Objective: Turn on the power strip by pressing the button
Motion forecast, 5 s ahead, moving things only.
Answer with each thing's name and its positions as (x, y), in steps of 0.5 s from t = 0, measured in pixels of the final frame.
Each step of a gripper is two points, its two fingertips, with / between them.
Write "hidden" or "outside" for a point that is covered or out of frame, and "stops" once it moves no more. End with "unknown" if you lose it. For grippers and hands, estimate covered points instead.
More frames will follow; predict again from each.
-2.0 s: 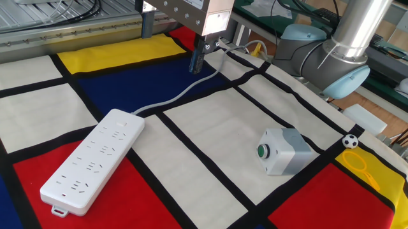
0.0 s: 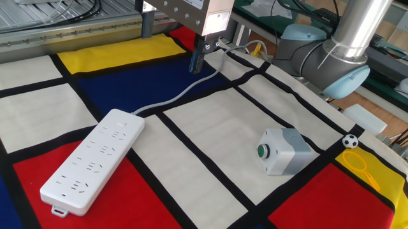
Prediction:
robot gripper: (147, 36)/(194, 72) (147, 36)/(194, 72) (147, 36)/(194, 72) (143, 37)/(193, 71) (146, 40)/(186, 67) (153, 45)/(177, 62) (159, 54)/(164, 58) (158, 55)/(164, 59) (159, 60)/(165, 63) (161, 62)/(167, 64) (171, 59)/(177, 60)

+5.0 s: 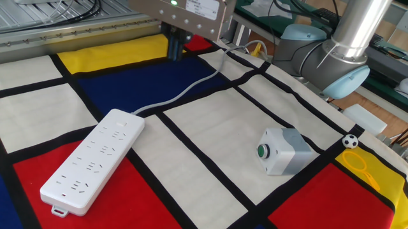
robot gripper: (171, 59)/(177, 60) (184, 62)/(190, 64) (182, 73)/(189, 74) (170, 69)/(186, 73) (159, 62)/(189, 68) (122, 69)/(165, 71) (96, 83)/(139, 85) (86, 97)/(129, 98) (96, 102)/(133, 99) (92, 99)/(121, 96) (84, 96)/(114, 92)

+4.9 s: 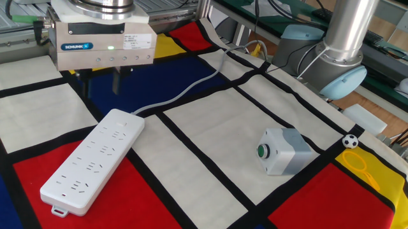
robot gripper: (86, 97)/(116, 94) (77, 92)/(106, 88) (85, 98)/(116, 90) (92, 104)/(125, 92) (104, 111)/(136, 96) (109, 116)/(139, 99) (100, 121)/(133, 107) (89, 126)/(124, 115) (93, 128)/(128, 115) (99, 127)/(131, 112) (106, 127)/(137, 111)

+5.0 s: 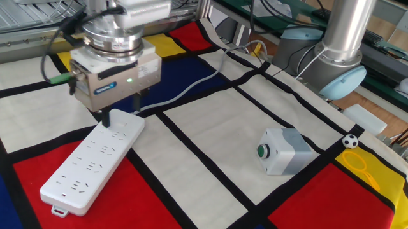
robot gripper: (106, 127)/(137, 111) (116, 123)/(145, 107) (120, 121)/(147, 104) (123, 117)/(149, 99) (122, 112)/(145, 93) (121, 117)/(141, 96) (120, 120)/(140, 99) stops

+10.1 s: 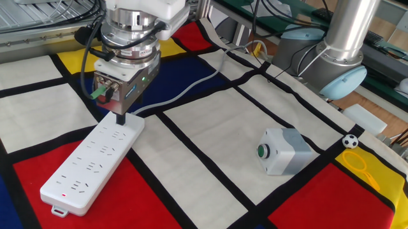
robot gripper: (120, 124)/(140, 102) (120, 125)/(140, 103) (121, 125)/(140, 104) (121, 124)/(140, 103) (121, 122)/(141, 101) (121, 120)/(142, 99) (123, 117)/(146, 98) (124, 115)/(153, 100) (125, 113)/(158, 103) (122, 113)/(151, 113) (117, 111)/(135, 116)

